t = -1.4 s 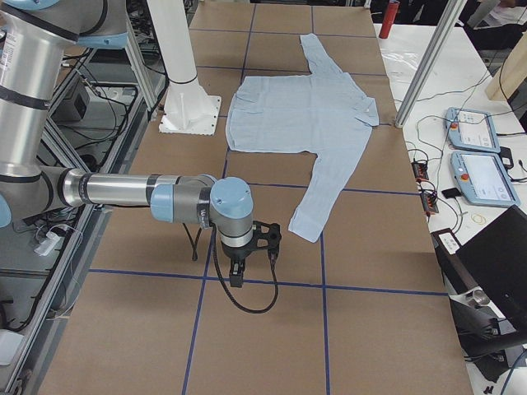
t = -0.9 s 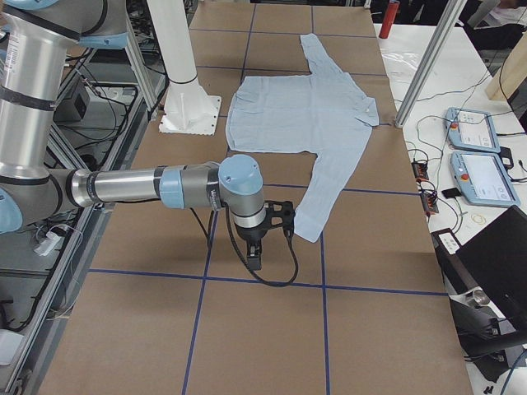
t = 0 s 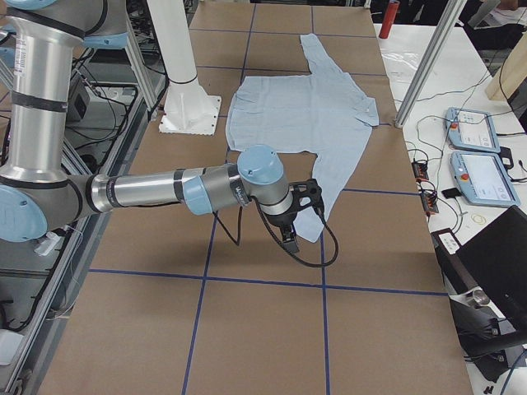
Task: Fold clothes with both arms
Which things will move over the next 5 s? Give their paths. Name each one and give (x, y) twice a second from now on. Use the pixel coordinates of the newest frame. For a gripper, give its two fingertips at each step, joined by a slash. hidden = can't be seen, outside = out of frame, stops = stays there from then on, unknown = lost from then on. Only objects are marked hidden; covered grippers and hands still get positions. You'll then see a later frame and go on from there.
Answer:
robot's right gripper: (289, 221)/(295, 249) (315, 213)/(320, 241) (327, 219)/(329, 244) (321, 220)/(322, 239) (317, 227)/(318, 243) (316, 229)/(316, 244) (315, 234)/(315, 238) (318, 224)/(318, 225) (334, 187)/(334, 187) (345, 139)/(345, 139) (340, 96)/(340, 96)

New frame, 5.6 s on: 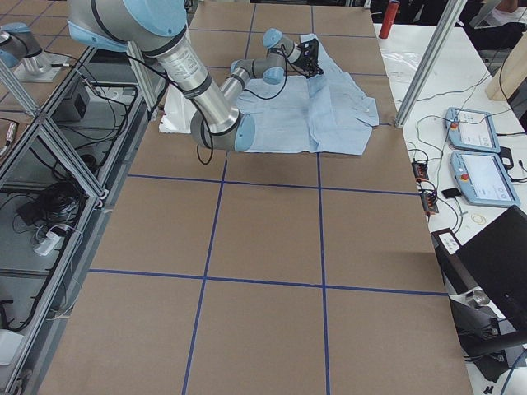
robot's left gripper: outside outside outside outside (309, 3)/(305, 10) (304, 17)/(302, 22) (303, 25)/(301, 30) (303, 29)/(301, 34) (303, 33)/(302, 38) (302, 36)/(300, 41) (301, 37)/(299, 42)
robot's right gripper: (322, 73)/(322, 73) (319, 66)/(319, 72) (321, 54)/(319, 69) (338, 68)/(335, 83) (343, 94)/(343, 112) (336, 120)/(341, 140) (335, 123)/(340, 144) stops

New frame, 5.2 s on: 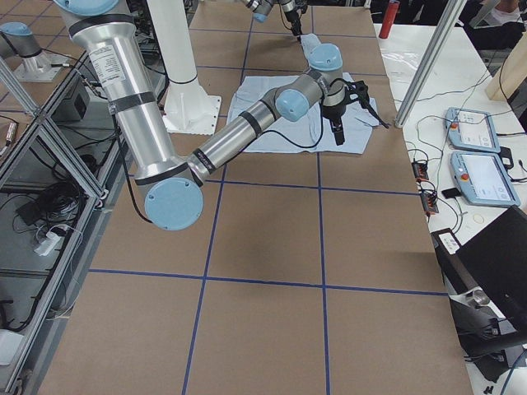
robot's left gripper: (301, 37)/(299, 42) (301, 38)/(300, 42) (302, 41)/(302, 41) (307, 39)/(307, 39) (318, 36)/(318, 36) (331, 48)/(331, 48) (330, 74)/(330, 74) (316, 95)/(315, 95) (303, 109)/(301, 110) (300, 106)/(296, 110) (289, 86)/(281, 92)
robot's right gripper: (334, 124)/(340, 144) (334, 123)/(339, 143) (333, 122)/(338, 143) (333, 122)/(338, 143) (333, 123)/(338, 144) (332, 124)/(337, 145) (332, 126)/(337, 147) (332, 129)/(336, 149) (332, 130)/(337, 150) (331, 126)/(334, 146) (309, 117)/(308, 136)

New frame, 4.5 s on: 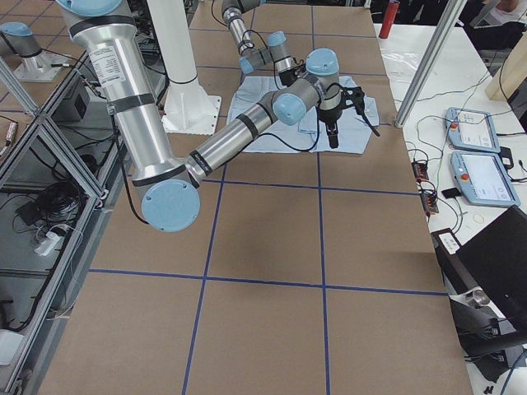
robot's left gripper: (301, 107)/(297, 111) (290, 87)/(282, 93) (275, 70)/(269, 76) (256, 73)/(253, 80) (251, 76)/(249, 81) (250, 76)/(249, 81) stops
robot's right gripper: (332, 126)/(335, 147) (312, 117)/(310, 136) (270, 125)/(266, 142) (254, 129)/(249, 146) (253, 129)/(248, 146) (252, 129)/(247, 146) (251, 129)/(246, 146) (249, 129)/(244, 145) (243, 137)/(240, 149) (240, 143)/(237, 153) (237, 144)/(234, 154)

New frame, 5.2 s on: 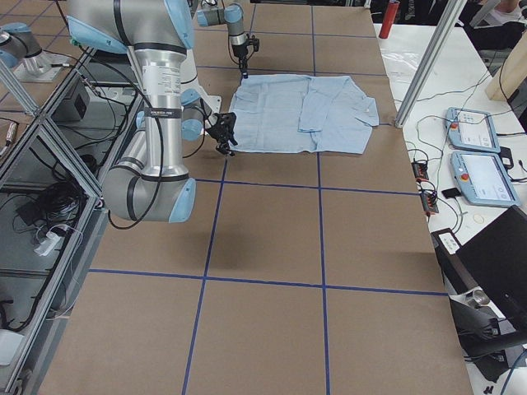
light blue long-sleeved shirt: (300, 114) (300, 114) (299, 113) (298, 110) (292, 108) (283, 107) (288, 111) (292, 112) (296, 114) stops
robot's left gripper: (247, 79)/(247, 79) (247, 79)/(247, 79) (247, 79)/(247, 79) (244, 73)/(244, 73) (230, 46)/(230, 46) (231, 35)/(231, 35) (260, 46)/(260, 46) (287, 53)/(287, 53) (296, 65)/(296, 65) (303, 70)/(303, 70) (309, 70)/(309, 70)
robot's right gripper: (237, 145)/(234, 155) (236, 146)/(234, 154) (235, 148)/(235, 148) (236, 141)/(236, 141) (222, 113)/(222, 114) (225, 102)/(225, 102) (261, 93)/(261, 93) (292, 102)/(292, 103) (308, 122)/(308, 122) (318, 130)/(318, 130) (323, 138)/(323, 138)

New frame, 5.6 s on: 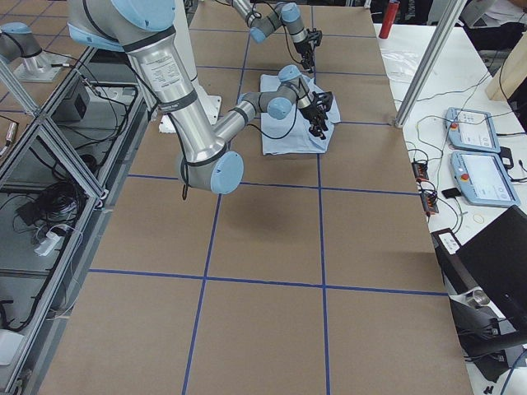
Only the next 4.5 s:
light blue long-sleeved shirt: (297, 115) (297, 115) (297, 115) (297, 115) (297, 115) (297, 115) (297, 115) (301, 112) (311, 104) (317, 98)
robot's left gripper: (312, 68)/(311, 73) (306, 62)/(302, 70) (287, 67)/(284, 74) (271, 78)/(269, 84) (267, 75)/(265, 82) (266, 76)/(264, 82) (265, 81)/(265, 81) (273, 73)/(273, 73) (310, 59)/(310, 59) (352, 66)/(352, 66)
robot's right gripper: (326, 132)/(324, 139) (323, 122)/(320, 137) (322, 120)/(319, 136) stops

